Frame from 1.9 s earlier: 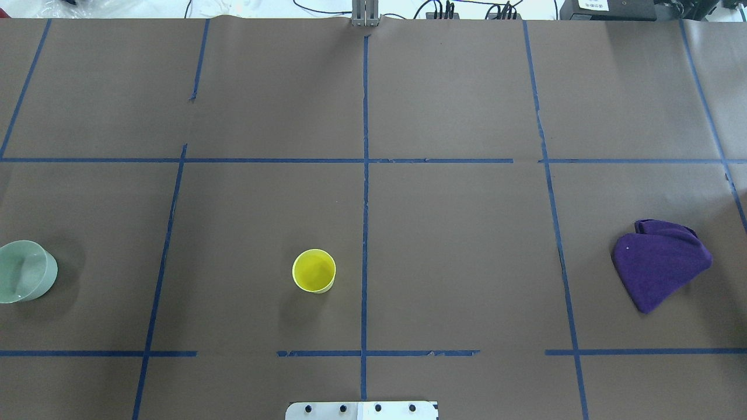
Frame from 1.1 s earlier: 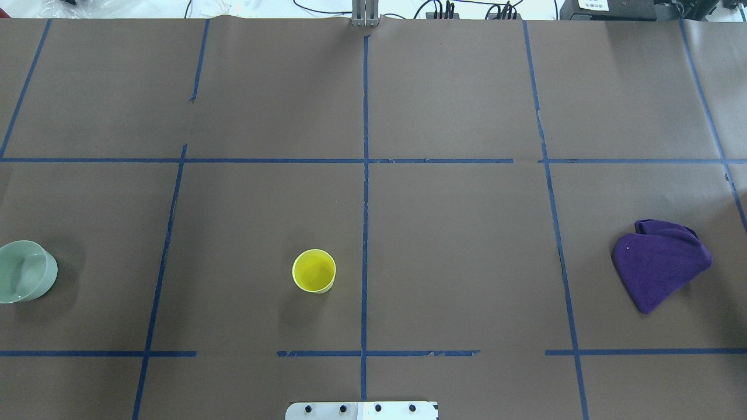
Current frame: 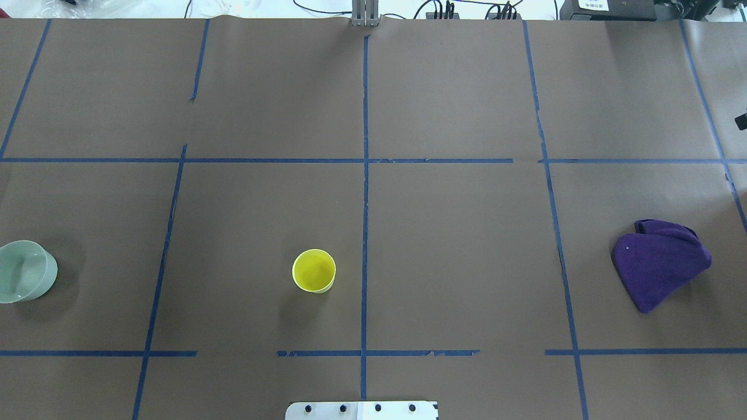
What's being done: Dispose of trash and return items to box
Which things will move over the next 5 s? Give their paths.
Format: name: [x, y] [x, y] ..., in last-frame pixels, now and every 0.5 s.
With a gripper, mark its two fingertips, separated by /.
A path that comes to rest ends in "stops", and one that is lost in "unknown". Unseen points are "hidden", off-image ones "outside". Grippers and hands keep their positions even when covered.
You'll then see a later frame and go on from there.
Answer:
yellow cup: [314, 271] [314, 271] [314, 271] [314, 271] [314, 271] [314, 271] [311, 252] [234, 181] hidden hidden hidden
left gripper: outside outside [175, 156]/[169, 157] [257, 207]/[249, 210] [308, 247]/[296, 251] [318, 267]/[303, 270] [313, 249]/[303, 252] [221, 174]/[216, 176] outside outside outside

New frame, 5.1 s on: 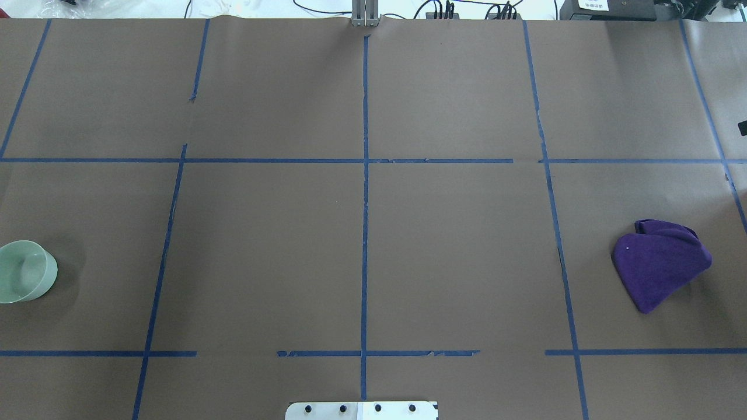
right gripper: [739, 128]/[742, 131] [739, 128]/[743, 131] [740, 128]/[743, 131] [740, 129]/[743, 131] [734, 129]/[738, 131] [720, 126]/[725, 129] [712, 139]/[718, 142] [692, 190]/[699, 193] [672, 241]/[681, 244] [665, 251]/[674, 255] [662, 251]/[669, 255]

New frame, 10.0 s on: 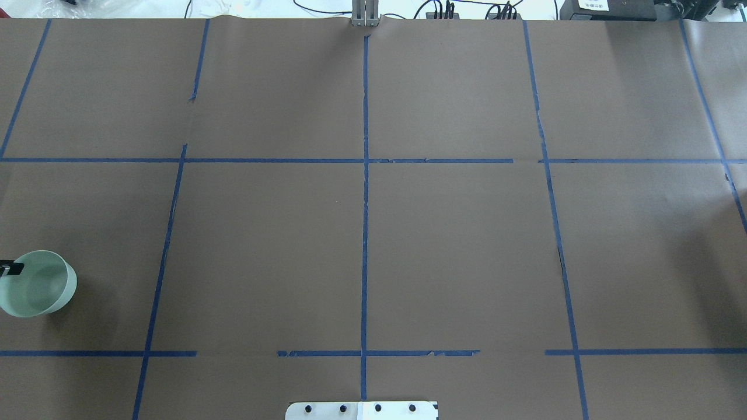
pale green bowl: [37, 284] [4, 266] hidden hidden hidden hidden hidden hidden hidden hidden hidden

